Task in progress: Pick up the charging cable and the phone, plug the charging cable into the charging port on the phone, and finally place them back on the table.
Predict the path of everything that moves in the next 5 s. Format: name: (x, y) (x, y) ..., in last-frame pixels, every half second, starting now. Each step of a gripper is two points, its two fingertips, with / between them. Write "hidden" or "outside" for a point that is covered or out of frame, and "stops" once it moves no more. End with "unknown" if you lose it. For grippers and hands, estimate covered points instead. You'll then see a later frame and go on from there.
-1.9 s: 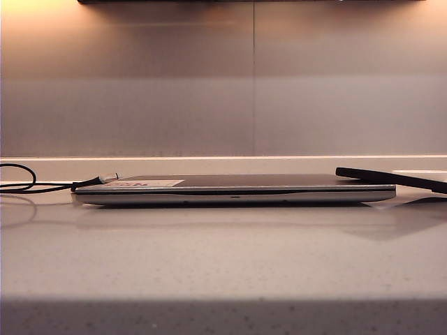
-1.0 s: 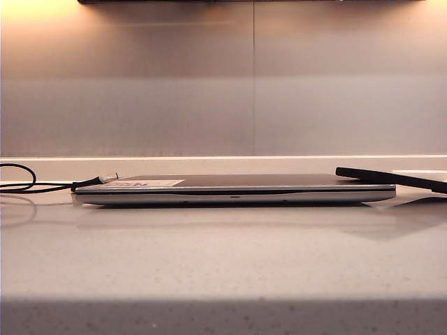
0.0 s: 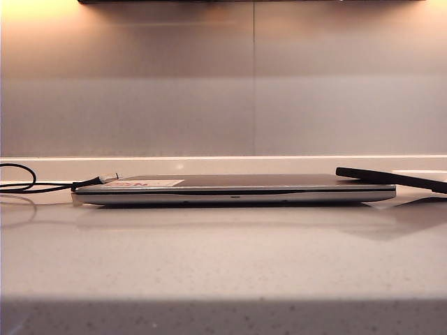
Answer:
black charging cable: (61, 187) (61, 187) (61, 187) (61, 187) (61, 187) (61, 187) (62, 187) (55, 186) (46, 151) (50, 113) (64, 117)
robot's left gripper: outside (45, 81)/(48, 81) (54, 122)/(57, 122) (70, 165)/(76, 167) (61, 158)/(87, 174) (62, 174)/(86, 191) (68, 182)/(91, 199) (80, 188)/(83, 190) (80, 157)/(83, 158) (88, 102)/(91, 101) (116, 120)/(119, 119)
robot's right gripper: outside outside outside outside outside outside outside outside outside outside (442, 53)/(443, 54)

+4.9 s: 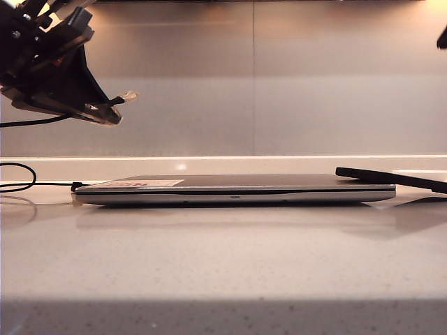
black charging cable: (64, 117) (64, 117) (64, 117) (64, 115) (64, 115) (70, 117) (80, 120) (87, 124) (87, 124) (87, 125) (91, 134)
black phone: (397, 180) (397, 180) (397, 180) (395, 177) (386, 161) (399, 140) (424, 133) (438, 162) (438, 169) (436, 168) (391, 111)
robot's left gripper: (116, 119)/(119, 119) (116, 120)/(119, 119) (116, 120)/(119, 119) (117, 117)/(120, 116) (117, 117)/(120, 116) (118, 117)/(121, 117) (152, 116)/(155, 115) (152, 128)/(155, 127) (152, 128)/(155, 127) (152, 128)/(155, 127) (155, 142)/(158, 141)
robot's right gripper: (440, 41)/(441, 41) (444, 89)/outside (407, 138)/outside (384, 156)/(420, 205) (391, 165)/(394, 170) (392, 137)/(397, 141) outside outside outside outside (390, 132)/(395, 134)

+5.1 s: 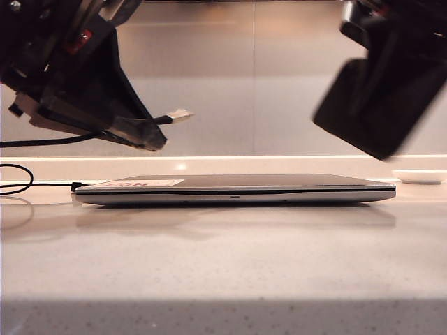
black charging cable: (92, 136) (101, 143) (103, 133) (106, 126) (106, 127) (106, 127) (106, 131) (106, 132) (108, 127) (112, 140) (136, 172)
black phone: (381, 98) (301, 89) (279, 89) (259, 87) (257, 87) (257, 87) (252, 82) (250, 81) (250, 80) (249, 81) (287, 95)
robot's left gripper: (160, 143)/(164, 142) (191, 140)/(195, 136) (206, 121)/(211, 116) (213, 116)/(217, 110) (213, 118)/(217, 112) (213, 118)/(217, 112) (213, 119)/(217, 113) (213, 122)/(217, 117) (215, 118)/(219, 112) (207, 116)/(212, 109) (200, 81)/(216, 54)
robot's right gripper: (360, 118)/(365, 120) (281, 90)/(284, 94) (270, 97)/(272, 102) (241, 93)/(243, 98) (237, 95)/(239, 99) (235, 91)/(237, 96) (232, 90)/(234, 95) (225, 88)/(227, 93) (225, 88)/(227, 93) (224, 84)/(226, 89) (267, 106)/(269, 110)

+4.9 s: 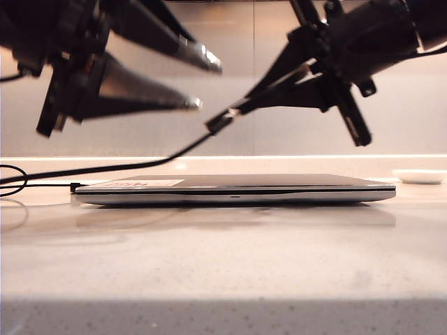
black charging cable: (123, 167) (190, 190) (208, 203) (212, 208) stops
black phone: (266, 92) (371, 109) (406, 146) (417, 172) (418, 184) (415, 191) stops
robot's left gripper: (198, 105)/(219, 72) (168, 71)/(171, 67) (119, 85)/(122, 83) (119, 85)/(122, 83) (119, 85)/(122, 83) (108, 56)/(111, 54) (72, 32)/(74, 29) (78, 78)/(81, 76) (76, 64)/(79, 62) outside outside
robot's right gripper: (246, 98)/(248, 103) (356, 113)/(360, 116) (412, 133)/(416, 136) (404, 180)/(408, 183) (403, 168)/(435, 186) (441, 132)/(442, 132) outside outside stops

